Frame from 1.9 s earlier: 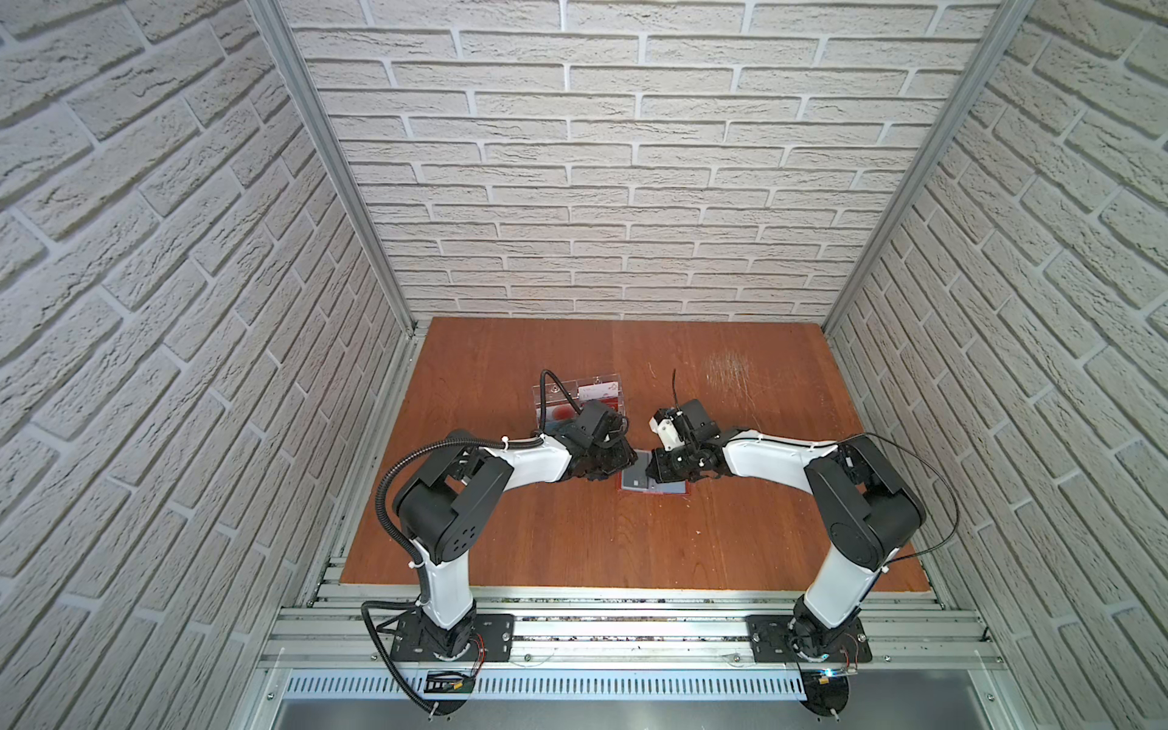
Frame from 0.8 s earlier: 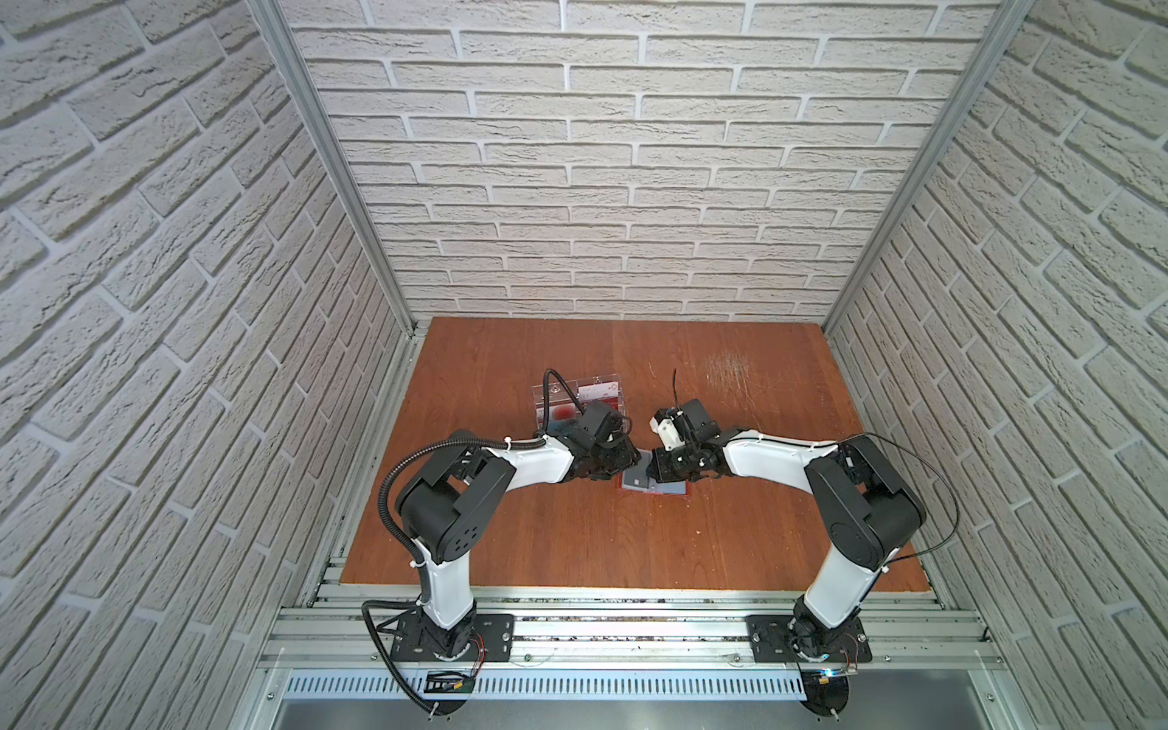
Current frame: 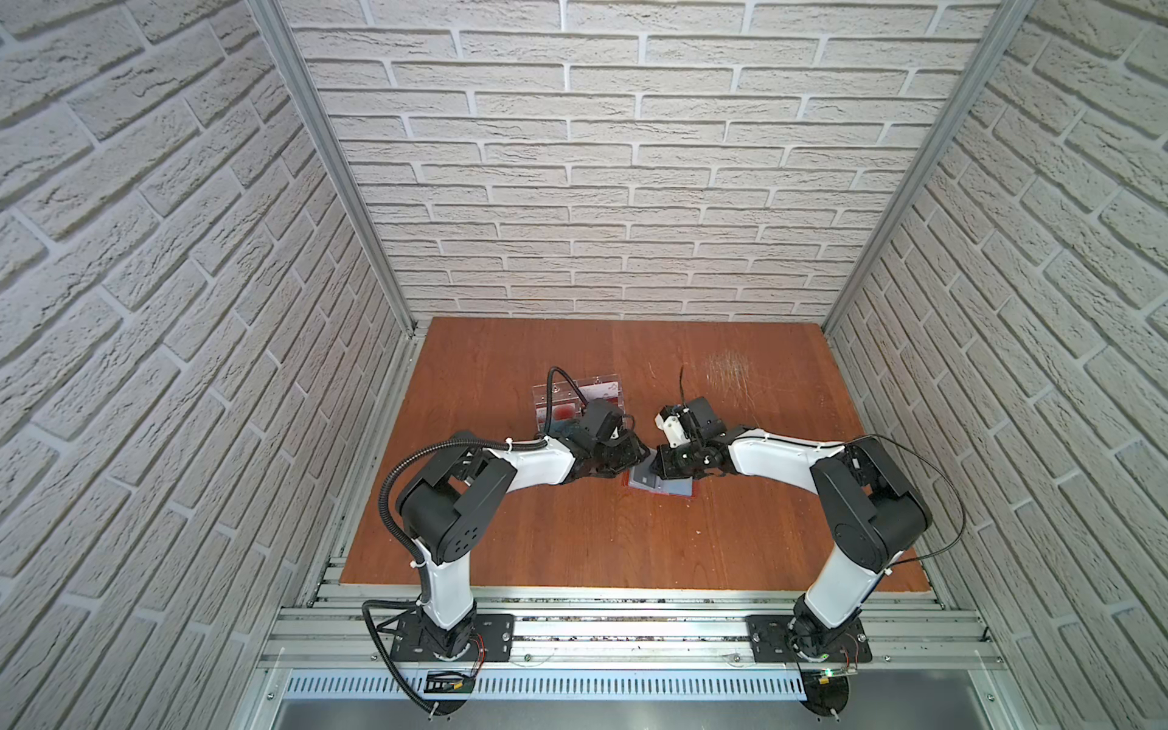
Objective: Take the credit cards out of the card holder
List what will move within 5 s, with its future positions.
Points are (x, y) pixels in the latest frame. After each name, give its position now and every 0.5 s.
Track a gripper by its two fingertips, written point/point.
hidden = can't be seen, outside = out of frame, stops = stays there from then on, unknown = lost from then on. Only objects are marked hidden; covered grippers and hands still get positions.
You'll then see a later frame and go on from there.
right gripper: (653, 473)/(655, 460) (659, 469)/(662, 458) (671, 470)/(673, 460) (689, 469)/(691, 458) (673, 468)/(678, 458) (667, 466)/(672, 457) (672, 462)/(678, 454) (673, 462)/(678, 455) (668, 466)/(673, 459) stops

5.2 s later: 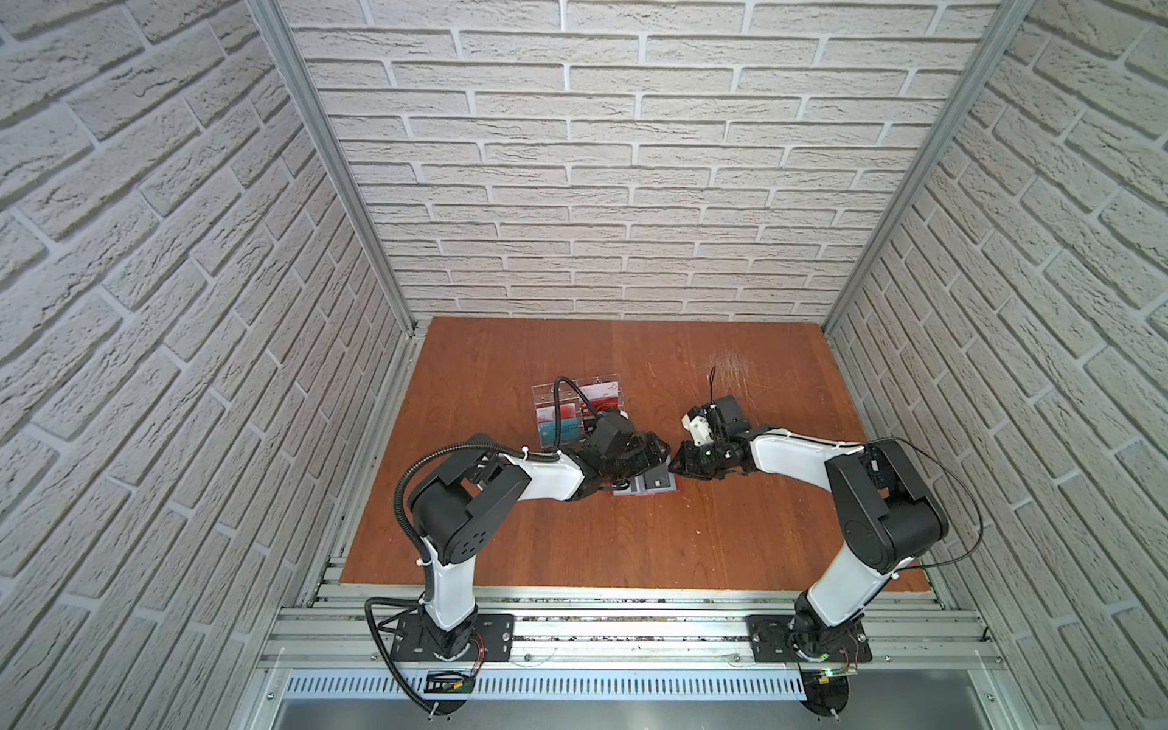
left gripper: (662, 462)/(666, 449) (662, 460)/(666, 447) (661, 460)/(666, 447) (659, 461)/(664, 448) (658, 461)/(662, 450) (656, 463)/(659, 452) (650, 468)/(654, 458) (648, 474)/(650, 466) (649, 480)/(650, 473) (646, 481)/(646, 473) (643, 472)/(645, 465)

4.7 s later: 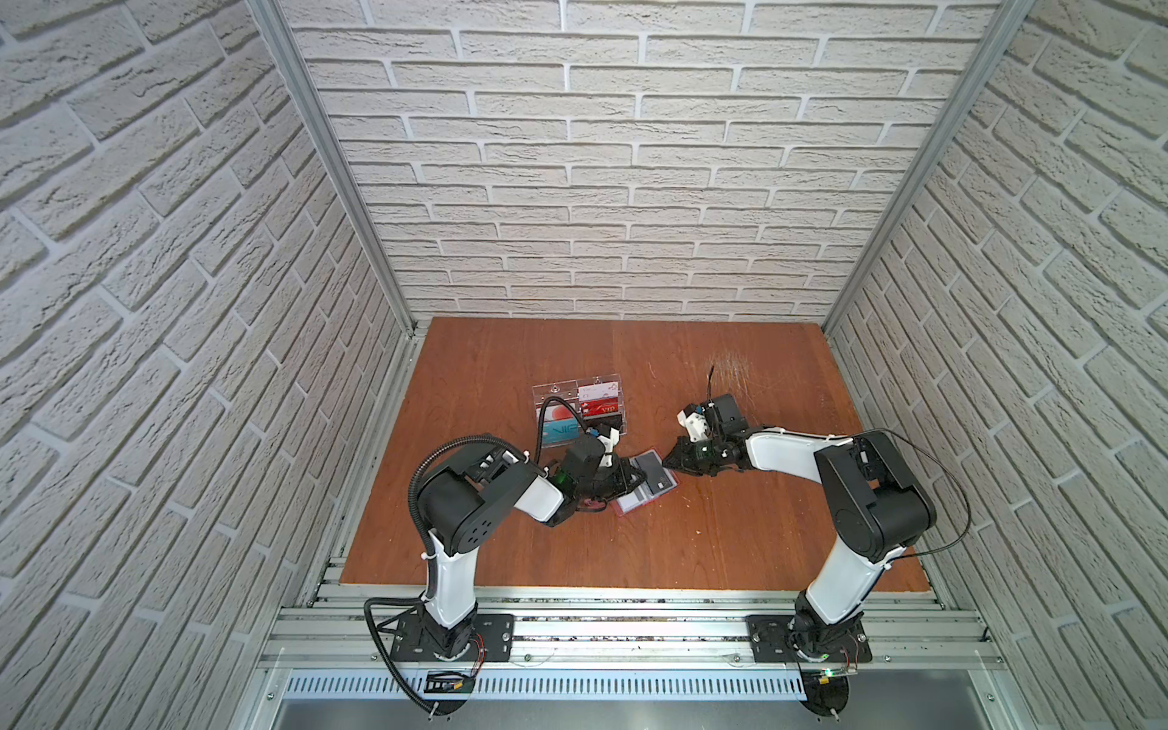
black credit card: (653, 473) (652, 465) (652, 465) (650, 466) (645, 467) (640, 467) (639, 467) (639, 467) (635, 467) stops
left gripper: (644, 480)/(644, 473) (642, 467)/(646, 460) (646, 467)/(650, 458) (645, 467)/(648, 458) (639, 466)/(643, 458) (634, 467)/(638, 460) (633, 467)/(637, 460) (633, 467)/(637, 460) (627, 467)/(630, 460) (622, 467)/(624, 460) (617, 467)/(619, 460)

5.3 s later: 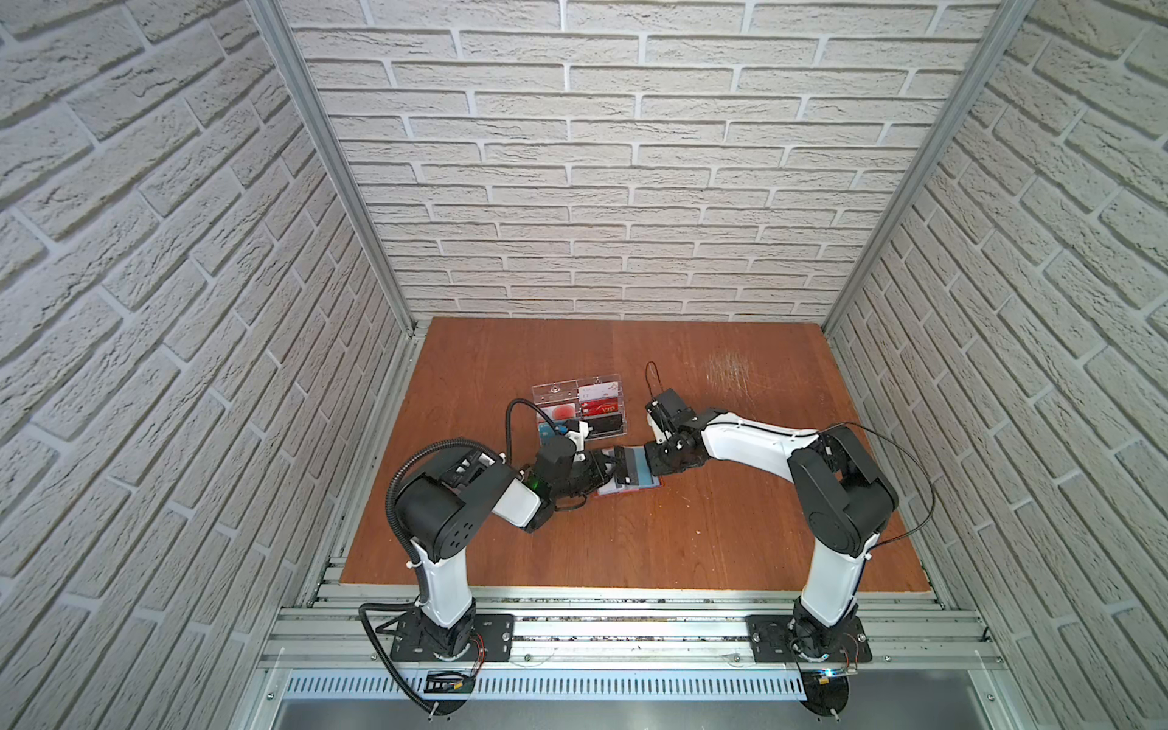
black credit card: (624, 467) (615, 471) (606, 437) (601, 426) stops
left gripper: (615, 467)/(617, 460) (611, 473)/(611, 465) (605, 441)/(607, 433) stops

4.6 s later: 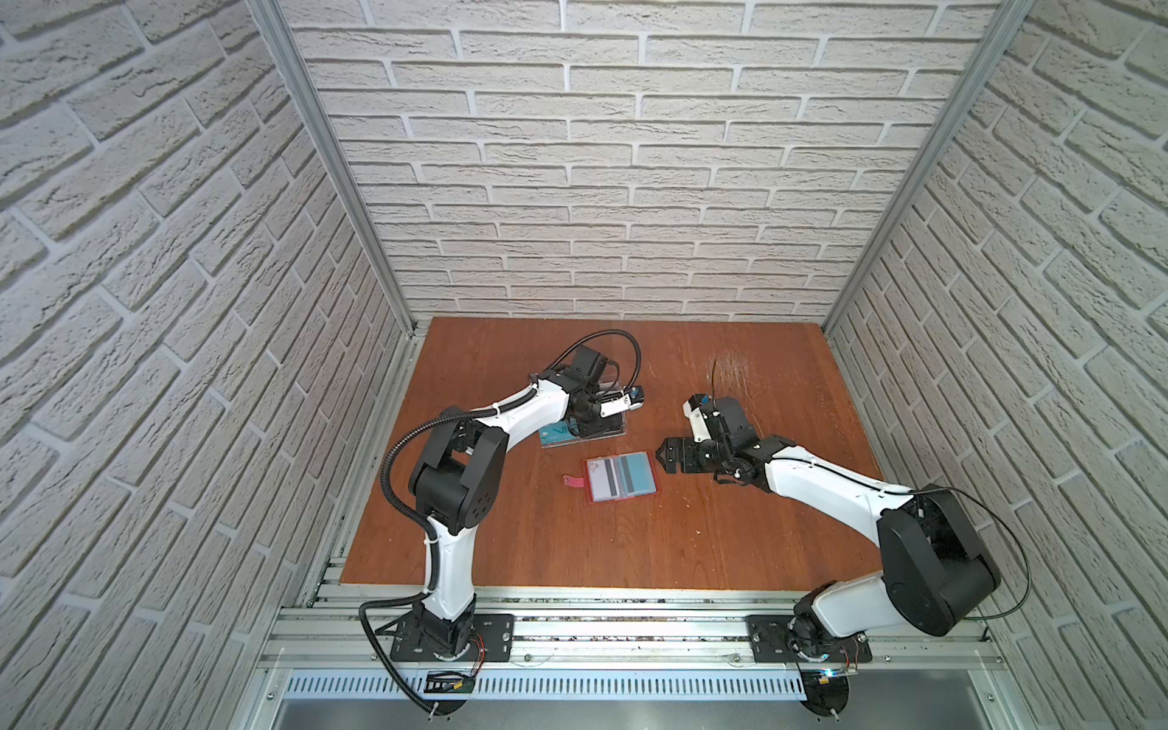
left gripper: (599, 433)/(602, 423) (597, 439)/(602, 427) (596, 445)/(601, 430) (599, 460)/(606, 443) (615, 471)/(620, 451) (619, 473)/(619, 453) stops
right gripper: (661, 467)/(659, 447) (654, 472)/(651, 454) (648, 477)/(643, 461) (642, 482)/(635, 469) (641, 484)/(633, 471) (639, 484)/(631, 471) stops

